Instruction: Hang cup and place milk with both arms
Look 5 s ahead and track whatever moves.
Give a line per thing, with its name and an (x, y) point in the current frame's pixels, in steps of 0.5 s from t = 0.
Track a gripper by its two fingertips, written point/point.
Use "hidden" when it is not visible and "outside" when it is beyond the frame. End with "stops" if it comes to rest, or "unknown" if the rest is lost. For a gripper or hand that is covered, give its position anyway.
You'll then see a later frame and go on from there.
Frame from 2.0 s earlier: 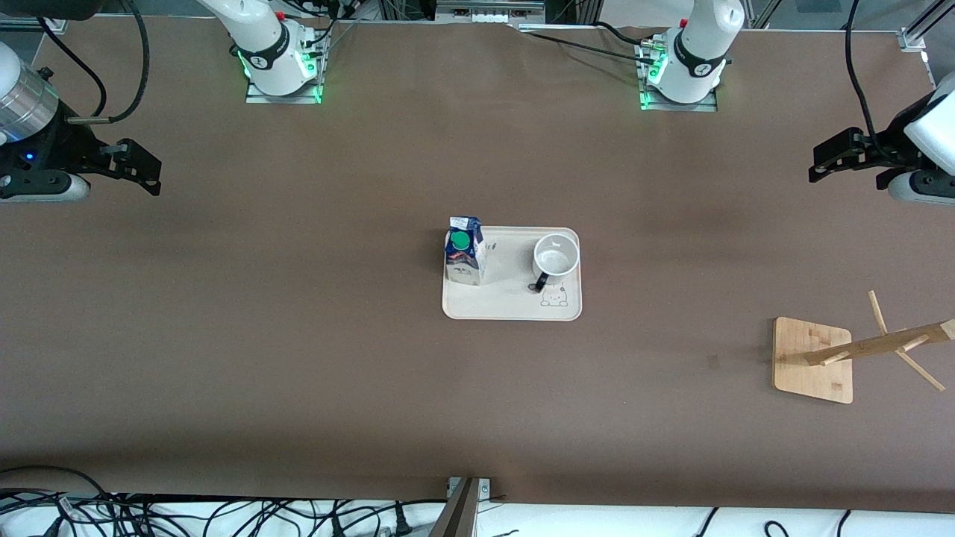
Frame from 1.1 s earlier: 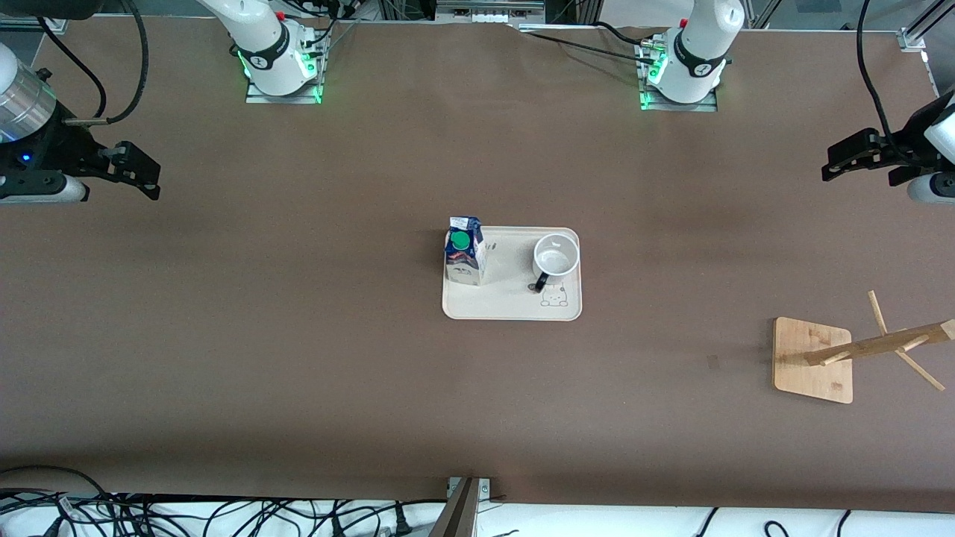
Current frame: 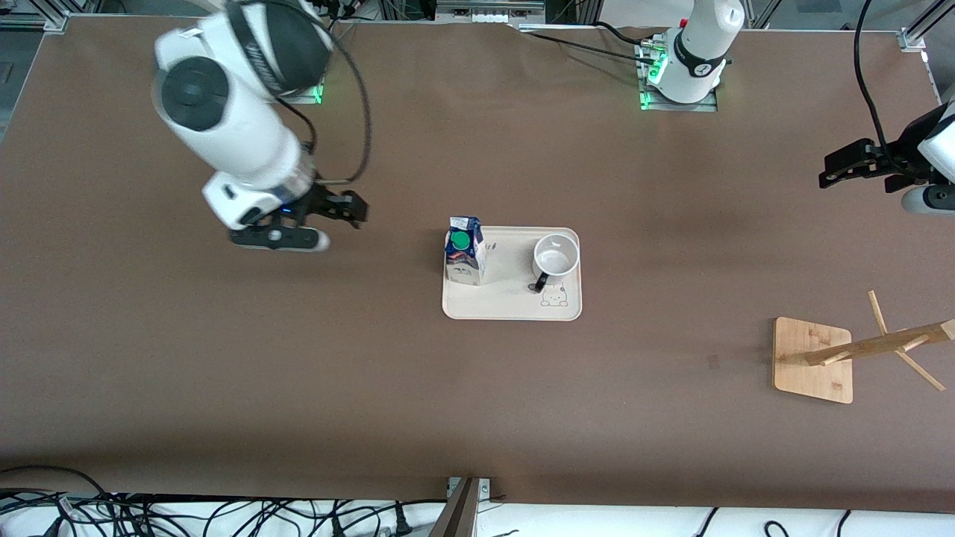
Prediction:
blue and white milk carton: (464, 251) (464, 251) (464, 251) (457, 247) (401, 246) (304, 258) (257, 261) (259, 258) stops
robot's left gripper: (823, 182)/(884, 186) (803, 193)/(862, 199) (778, 203)/(835, 211) (764, 205)/(821, 213) (742, 203)/(796, 213) (667, 207)/(717, 225) (587, 213)/(636, 228) (543, 229)/(588, 241) (513, 246)/(555, 257) stops
robot's right gripper: (302, 220)/(352, 223) (420, 227)/(465, 236) (444, 223)/(487, 232) (454, 232)/(478, 238) (405, 226)/(421, 229) (259, 250)/(277, 249) (237, 250)/(253, 248) (233, 247)/(266, 244) (214, 243)/(259, 237) (157, 223)/(212, 214) (111, 184)/(170, 175)

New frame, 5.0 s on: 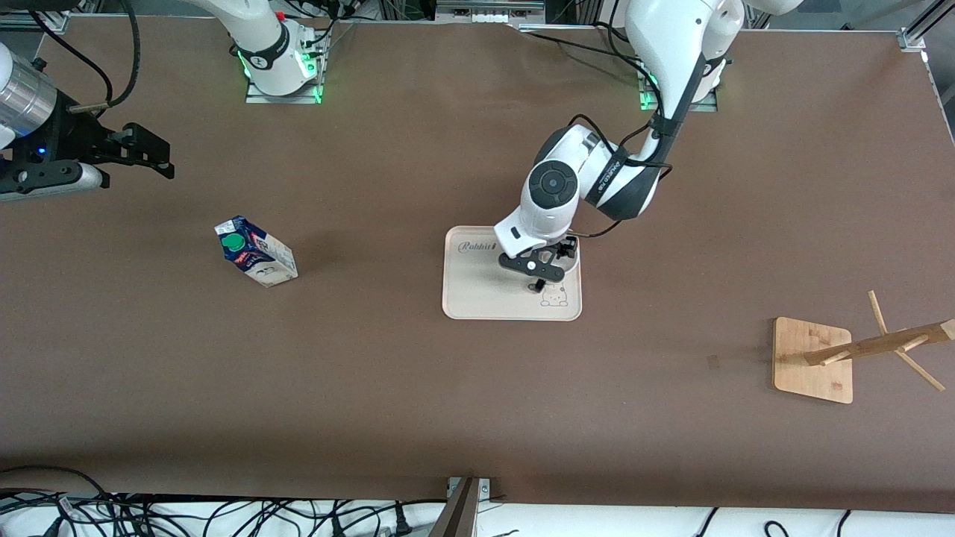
white smiley cup with black handle: (555, 258) (555, 258) (561, 256) (576, 256) (672, 286) (763, 316) (827, 322) (866, 327) (868, 326) (872, 323) (876, 320)
robot's left gripper: (517, 243)/(556, 253) (528, 247)/(550, 253) (538, 249)/(541, 250) (533, 240)/(536, 240) (656, 267)/(660, 267) (747, 307)/(750, 306) (825, 323)/(828, 323) (849, 330)/(850, 329) (858, 330)/(860, 329) (860, 326)/(862, 325) (864, 323)/(865, 322)
robot's right gripper: (111, 183)/(170, 174) (109, 191)/(168, 183) (110, 192)/(169, 185) (105, 194)/(164, 187) (104, 197)/(163, 190) stops

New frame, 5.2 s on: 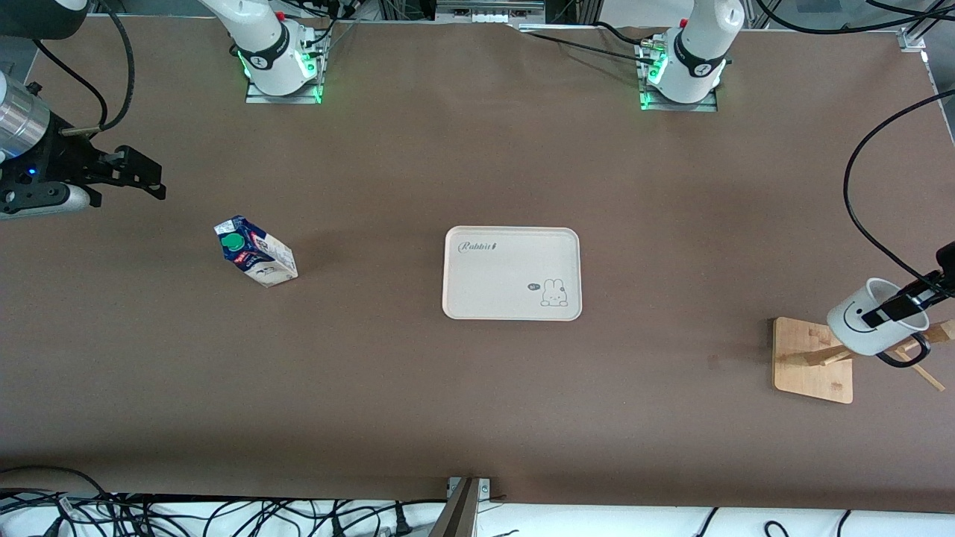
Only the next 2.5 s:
white smiley cup with black handle: (877, 319) (879, 335) (883, 359) (886, 361) (876, 346) (878, 352)
robot's left gripper: (867, 323)/(868, 322) (862, 316)/(868, 314) (842, 292)/(870, 286) (833, 247)/(888, 248) (795, 220)/(855, 229) (789, 216)/(848, 225)

